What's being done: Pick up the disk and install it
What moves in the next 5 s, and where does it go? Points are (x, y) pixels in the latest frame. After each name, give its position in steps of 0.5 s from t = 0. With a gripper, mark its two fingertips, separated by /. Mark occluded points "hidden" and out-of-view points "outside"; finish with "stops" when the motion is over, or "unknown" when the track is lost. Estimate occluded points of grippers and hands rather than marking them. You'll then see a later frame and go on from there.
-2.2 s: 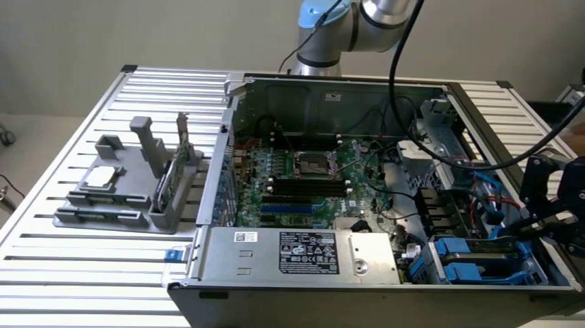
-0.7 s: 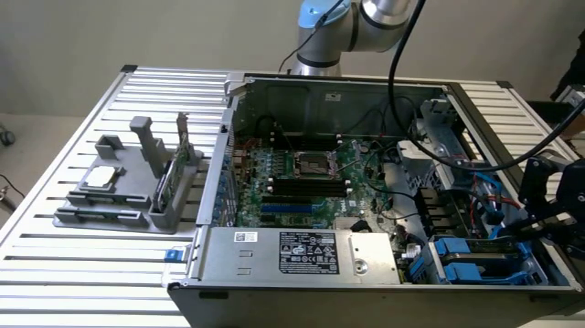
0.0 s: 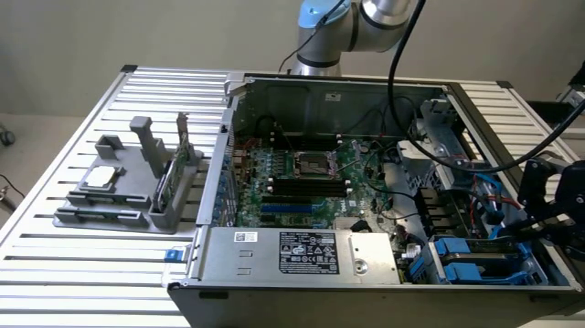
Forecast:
gripper: (517, 237)/(510, 229) (516, 236)/(510, 228) (518, 235)/(511, 227) (524, 230)/(517, 222) (525, 231)/(519, 223) (528, 236)/(521, 227) (532, 242)/(519, 227) (528, 242)/(516, 228) (524, 241)/(513, 227) (521, 240)/(510, 225) (519, 238)/(508, 224)

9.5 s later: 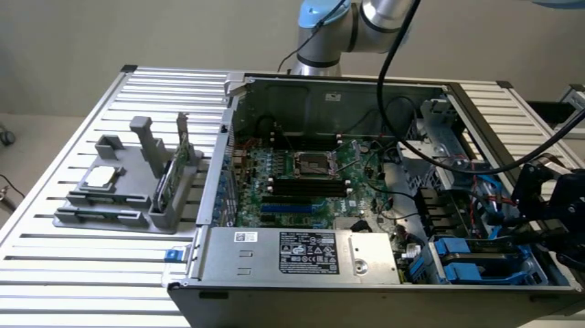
gripper: (515, 238)/(505, 224) (516, 238)/(505, 224) (518, 238)/(507, 224) (519, 238)/(508, 224) (515, 235)/(509, 228) (513, 234)/(508, 229) (511, 234)/(507, 228) (507, 232)/(503, 226) (502, 230)/(498, 225) (497, 228)/(493, 222) (492, 230)/(488, 224)

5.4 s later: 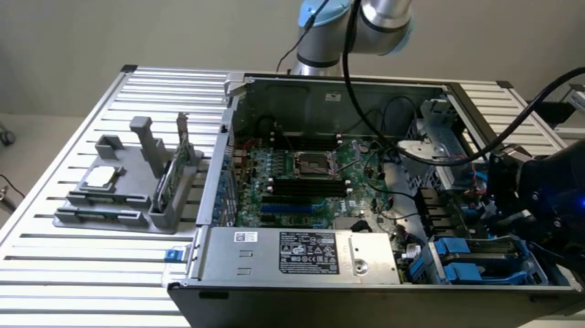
gripper: (491, 229)/(487, 223) (491, 228)/(487, 223) (493, 232)/(489, 226) (496, 234)/(491, 229) (499, 236)/(494, 231) (501, 239)/(497, 233) (503, 242)/(499, 236) stops

